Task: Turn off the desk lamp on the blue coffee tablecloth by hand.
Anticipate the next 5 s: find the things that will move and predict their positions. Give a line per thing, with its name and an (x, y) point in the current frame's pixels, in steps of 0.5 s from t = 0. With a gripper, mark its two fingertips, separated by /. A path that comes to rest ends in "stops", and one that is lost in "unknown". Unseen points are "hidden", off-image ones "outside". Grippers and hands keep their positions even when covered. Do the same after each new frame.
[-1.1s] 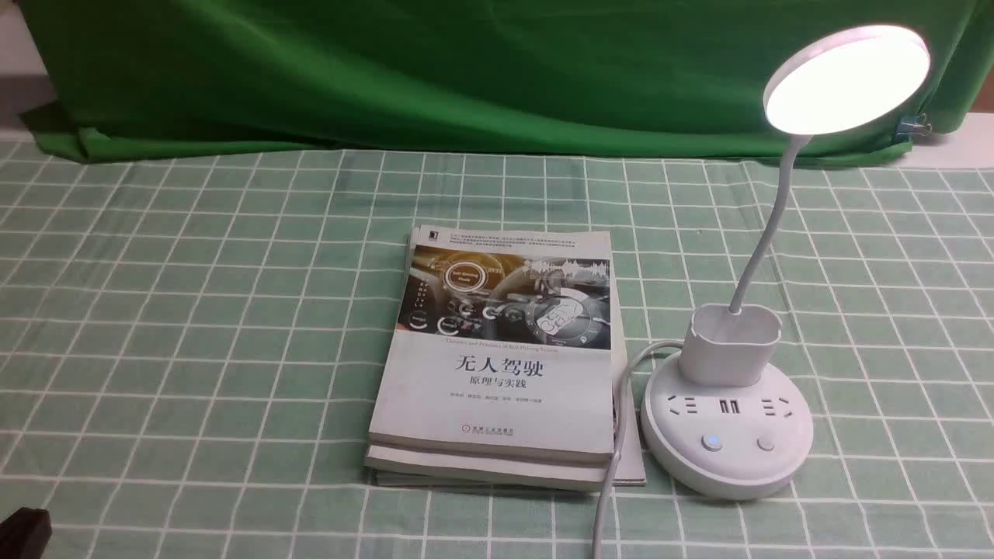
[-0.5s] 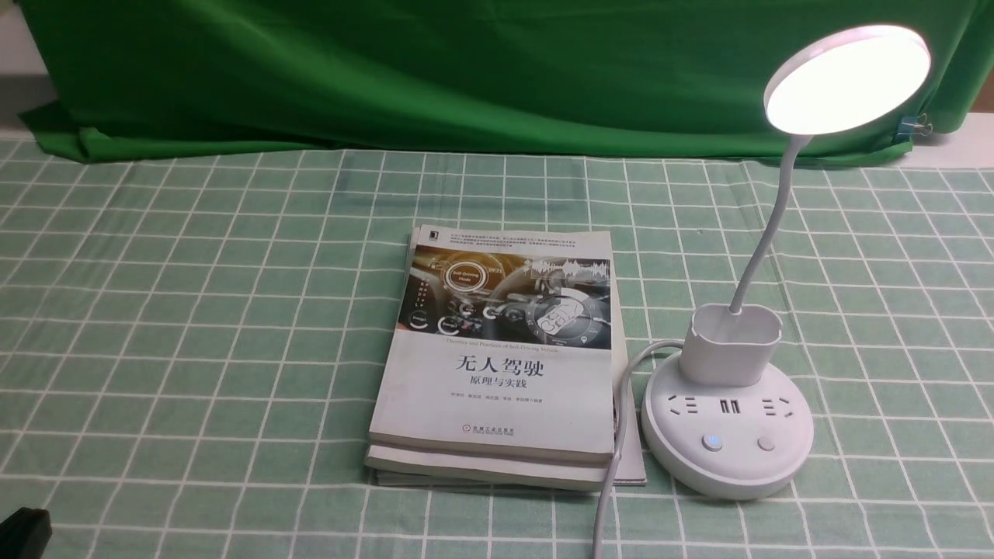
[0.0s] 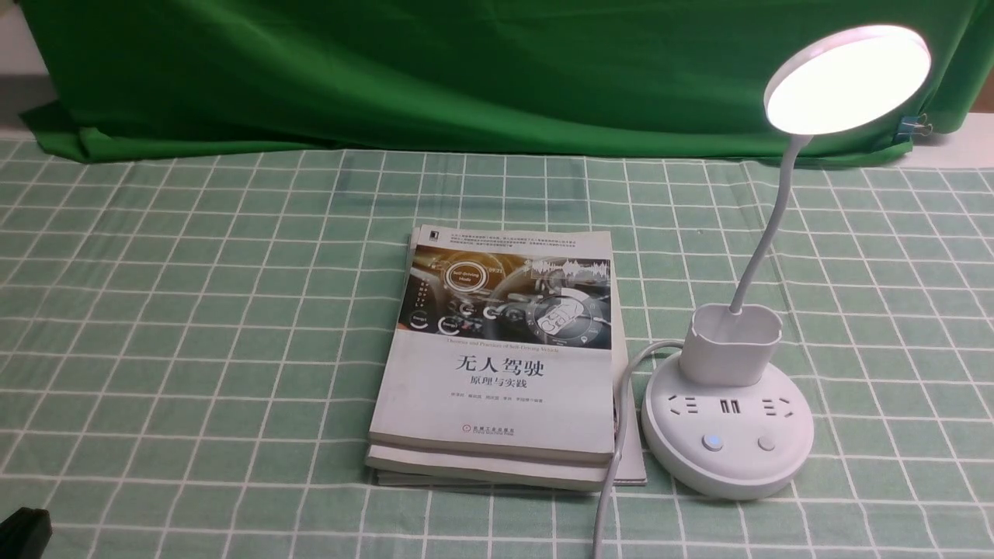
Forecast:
robot's right gripper: outside outside (923, 467)/(929, 467) (778, 438)/(782, 437) (760, 442)/(764, 441) (761, 417)/(766, 416) (761, 433)/(765, 432) (799, 406)/(803, 405) (898, 458)/(907, 456) outside outside

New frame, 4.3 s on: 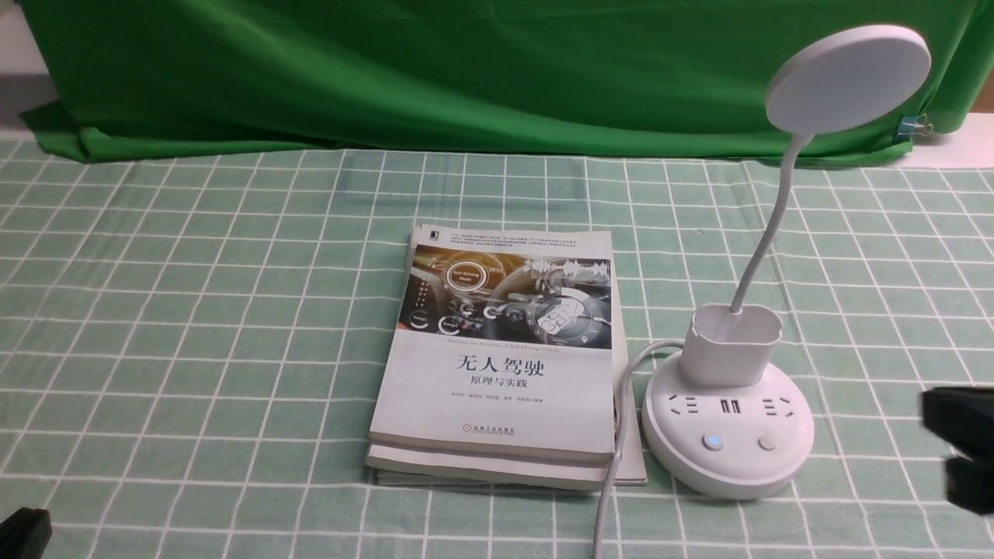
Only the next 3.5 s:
robot's right gripper: (940, 414)/(944, 413) outside outside outside outside outside stops

